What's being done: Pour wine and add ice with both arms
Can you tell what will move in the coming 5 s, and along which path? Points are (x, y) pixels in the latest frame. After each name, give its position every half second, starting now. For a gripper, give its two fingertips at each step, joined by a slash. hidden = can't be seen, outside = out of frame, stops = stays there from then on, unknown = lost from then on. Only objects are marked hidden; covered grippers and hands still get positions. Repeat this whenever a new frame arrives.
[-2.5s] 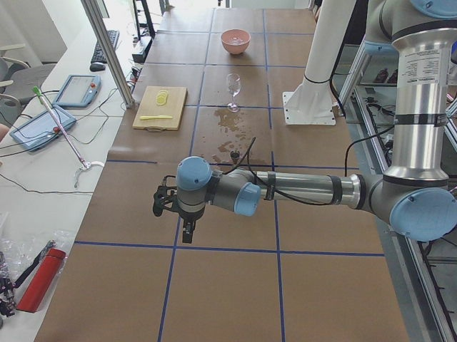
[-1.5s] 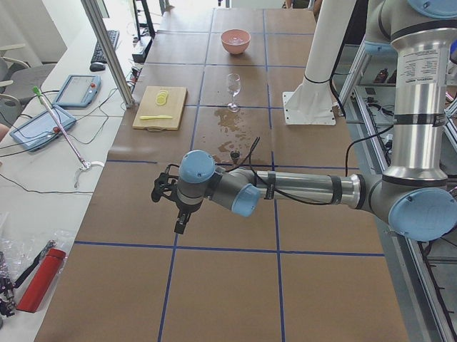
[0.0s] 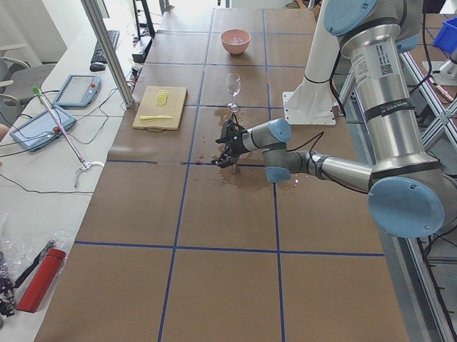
steel jigger: (235, 161) (235, 161) (235, 161) (235, 161) (235, 161) (235, 161) (235, 161) (234, 161) (233, 159) (232, 148) (229, 129)
robot's left gripper: (212, 162)/(216, 144) (223, 158)/(227, 141) (232, 161)/(236, 145) (235, 163)/(238, 148) (233, 166)/(236, 152) (232, 171)/(236, 157) (232, 170)/(234, 159) (231, 167)/(232, 161) (231, 165)/(232, 162) (229, 158)/(230, 155) (225, 134)/(227, 131)

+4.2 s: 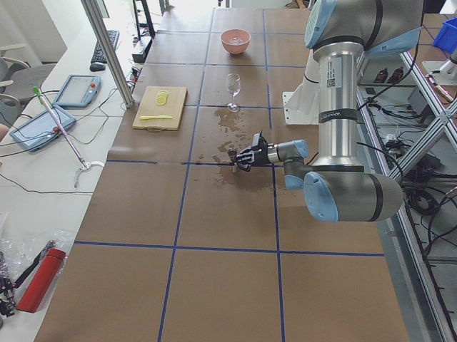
steel jigger: (233, 159) (230, 139) (228, 120) (229, 102) (233, 92) (237, 86) (237, 85) (235, 85) stops
robot's left gripper: (230, 164)/(231, 161) (227, 147)/(229, 143) (224, 123)/(226, 120) (225, 103)/(226, 101) (230, 92)/(232, 91) (233, 88)/(236, 87) (234, 88)/(236, 88) (231, 88)/(234, 88) (230, 89)/(233, 90) stops

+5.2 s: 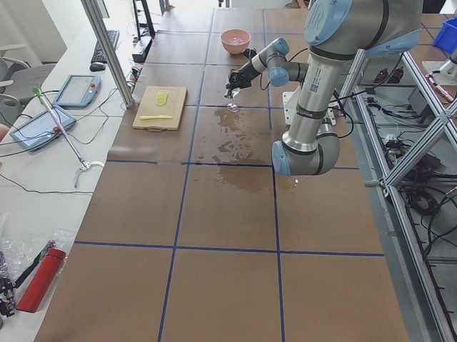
steel jigger: (231, 84) (230, 83) (229, 81) (229, 81) (228, 81) (227, 82) (227, 106) (228, 129) (229, 149) (232, 162) (234, 169)
robot's left gripper: (227, 89)/(230, 91) (226, 87)/(229, 89) (226, 84)/(229, 87) (225, 85)/(228, 87) (225, 85)/(228, 87) (223, 83)/(226, 85) (222, 95)/(225, 96) (223, 123)/(226, 123) (223, 158)/(226, 157) (226, 172)/(228, 169) (233, 172)/(234, 169)

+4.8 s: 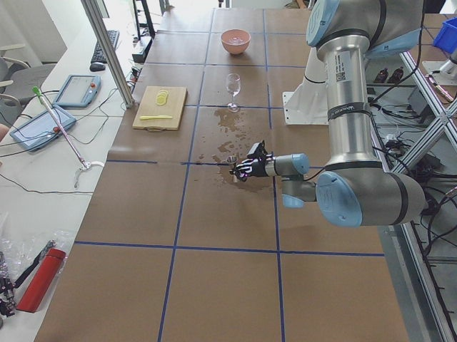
robot's left gripper: (230, 172)/(232, 169) (233, 171)/(235, 168) (232, 171)/(234, 168) (232, 170)/(234, 167) (232, 171)/(233, 167) (232, 171)/(234, 167) (233, 173)/(237, 163) (237, 173)/(245, 159) (245, 182)/(255, 169) (246, 201)/(255, 187) (240, 214)/(250, 199)
robot's right gripper: (221, 9)/(223, 5) (221, 9)/(223, 5) (221, 9)/(223, 5) (222, 9)/(223, 5) (222, 9)/(223, 5) (222, 9)/(224, 5) (222, 9)/(223, 4) (222, 9)/(223, 4) (222, 9)/(224, 4) (222, 9)/(224, 5) (230, 18)/(228, 14)

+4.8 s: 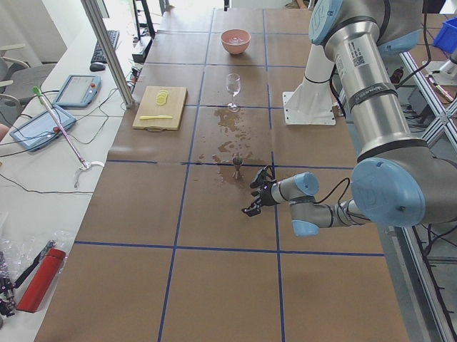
ice cube: hidden hidden hidden hidden hidden hidden hidden (234, 38) (233, 39) (234, 53) (235, 67)
robot's left gripper: (243, 210)/(252, 195) (230, 216)/(241, 200) (214, 217)/(224, 199) (205, 209)/(215, 191) (203, 208)/(214, 190) (203, 207)/(213, 189) (203, 207)/(214, 188) (203, 205)/(214, 187) (204, 204)/(214, 185) (190, 207)/(201, 189) (177, 206)/(190, 188)
robot's right gripper: (227, 13)/(226, 9) (231, 25)/(230, 21) (234, 38)/(233, 33) (239, 41)/(237, 36) (239, 43)/(237, 38) (237, 44)/(236, 40) (237, 44)/(237, 41) (236, 40)/(236, 39) (232, 38)/(232, 37) (229, 56)/(229, 55) (235, 72)/(236, 71)

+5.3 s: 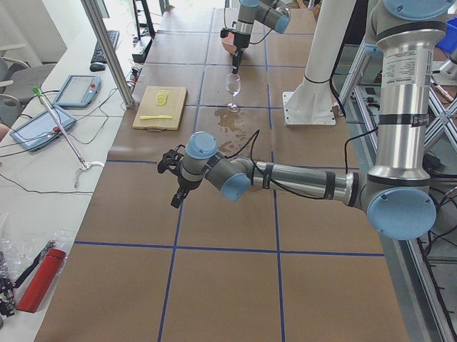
robot's left gripper: (177, 205)/(190, 187) (178, 202)/(190, 184) (179, 200)/(191, 182) (181, 200)/(194, 181) (184, 211)/(197, 190) (199, 221)/(210, 199) (205, 227)/(217, 206) (206, 228)/(214, 205) (201, 229)/(209, 206) (200, 233)/(209, 210) (198, 233)/(207, 210)
robot's right gripper: (235, 75)/(235, 74) (232, 77)/(233, 76) (232, 70)/(235, 67) (228, 51)/(230, 44) (223, 23)/(222, 16) (223, 7)/(221, 1) (225, 7)/(223, 2) (224, 5)/outside (225, 2)/outside (228, 3)/outside (230, 4)/outside

